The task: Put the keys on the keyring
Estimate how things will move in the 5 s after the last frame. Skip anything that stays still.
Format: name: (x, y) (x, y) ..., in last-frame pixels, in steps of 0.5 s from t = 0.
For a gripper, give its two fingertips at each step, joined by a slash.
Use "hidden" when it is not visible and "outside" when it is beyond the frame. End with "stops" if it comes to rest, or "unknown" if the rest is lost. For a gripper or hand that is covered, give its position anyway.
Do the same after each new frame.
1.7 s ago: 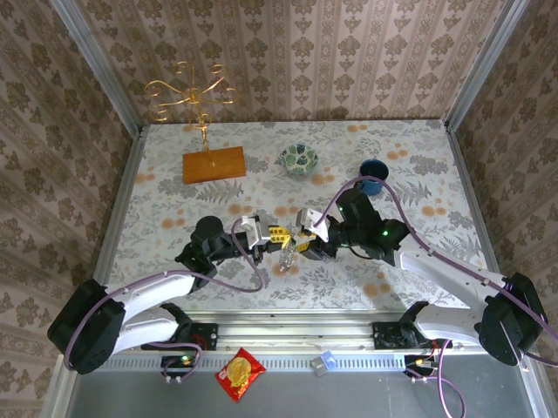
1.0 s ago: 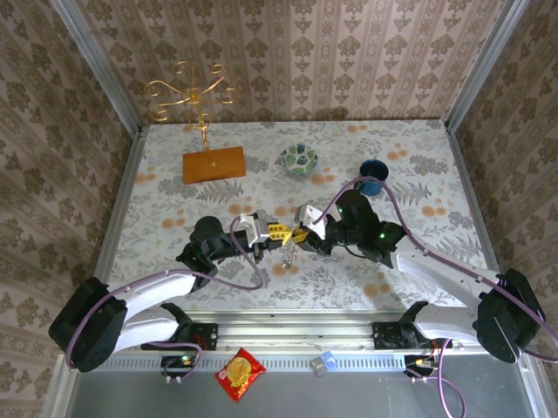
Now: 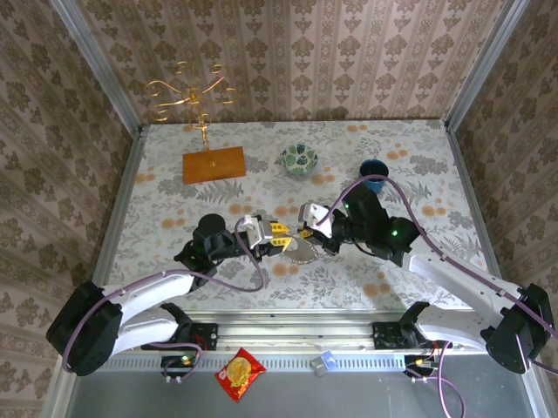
metal keyring plate with small rings: (302, 250) (298, 248) (266, 253) (269, 248) (263, 231) (257, 213) (269, 229) (280, 245) (291, 260) stops
key with green tag: (304, 234) (307, 233) hidden hidden hidden hidden hidden hidden (327, 260) stops
robot's left gripper: (289, 231)/(291, 238) (261, 209)/(275, 227) (198, 196)/(221, 199) (188, 199)/(212, 200) (190, 200)/(214, 201) (190, 199)/(214, 200) (189, 200)/(214, 201) (195, 200)/(220, 203) (197, 198)/(222, 201) (208, 204)/(233, 208) (216, 211)/(239, 214)
robot's right gripper: (301, 232)/(301, 231) (306, 230)/(306, 230) (270, 240)/(270, 240) (276, 232)/(276, 231) (286, 224)/(286, 223) (262, 196)/(262, 195) (290, 239)/(290, 238) (322, 257)/(322, 256) (325, 260)/(327, 247) (319, 230)/(334, 226) (318, 247)/(331, 249)

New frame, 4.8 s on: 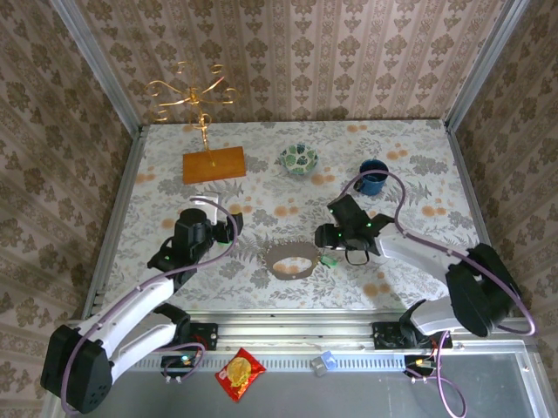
robot's left gripper: (213, 209)/(237, 212) (220, 215)/(243, 218) (217, 215)/(240, 218) (216, 228)/(237, 229) (232, 253)/(248, 254) (253, 287)/(267, 285) (255, 283)/(264, 279) (254, 275)/(260, 272) (261, 273)/(261, 273) (267, 279)/(270, 278) (238, 267)/(247, 263)
robot's right gripper: (320, 238)/(334, 239) (308, 246)/(319, 247) (293, 235)/(304, 235) (303, 239)/(314, 237) (303, 241)/(313, 239) (304, 241)/(313, 239) (304, 240)/(313, 238) (304, 240)/(313, 238) (305, 240)/(314, 238) (301, 245)/(310, 242) (293, 267)/(302, 262)

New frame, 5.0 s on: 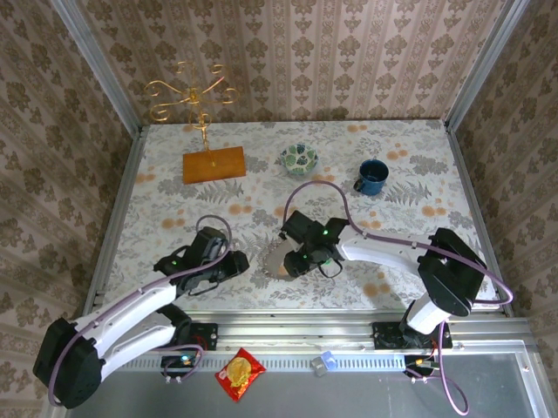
metal keyring plate with small rings: (287, 259) (287, 259) (287, 260) (287, 260) (287, 260) (287, 260) (287, 260) (286, 259) (282, 251) (282, 243) (283, 246)
key with green tag: (323, 259) hidden hidden (323, 259) (323, 259) (323, 259) (323, 259) (323, 259) hidden (308, 243) (303, 243)
robot's left gripper: (237, 267)/(246, 263) (207, 248)/(216, 242) (201, 249)/(210, 243) (200, 249)/(209, 243) (200, 250)/(209, 244) (200, 250)/(209, 244) (200, 250)/(209, 244) (199, 248)/(209, 243) (201, 218)/(212, 217) (208, 199)/(220, 203) (233, 205)/(240, 212)
robot's right gripper: (292, 268)/(301, 263) (272, 278)/(280, 271) (274, 279)/(281, 274) (274, 278)/(280, 273) (274, 280)/(281, 274) (276, 276)/(280, 274) (278, 275)/(279, 274) (282, 267)/(282, 266) (279, 242)/(279, 242) (283, 222)/(284, 221) (283, 227)/(283, 227)

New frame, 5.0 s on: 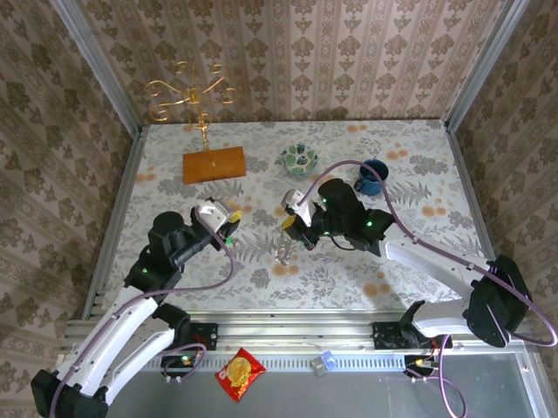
metal keyring plate with small rings: (283, 246) (280, 250) (275, 259) (276, 260) (279, 260) (283, 259) (281, 259) (283, 256) (284, 256) (283, 258) (282, 260)
robot's left gripper: (232, 204)/(239, 211) (259, 231)/(261, 237) (270, 242)/(271, 248) (272, 245)/(272, 245) (274, 248)/(274, 248) (274, 247)/(274, 247) (274, 246)/(274, 247) (265, 234)/(270, 248) (269, 235)/(273, 245) (273, 241)/(275, 248) (275, 246)/(275, 247)
robot's right gripper: (283, 227)/(283, 227) (280, 231)/(280, 231) (275, 241)/(275, 240) (274, 245)/(274, 244) (275, 249)/(277, 234) (285, 249)/(286, 237) (280, 249)/(280, 243) (282, 246)/(282, 245) (281, 245)/(281, 245) (279, 244)/(279, 244) (276, 245)/(276, 245)

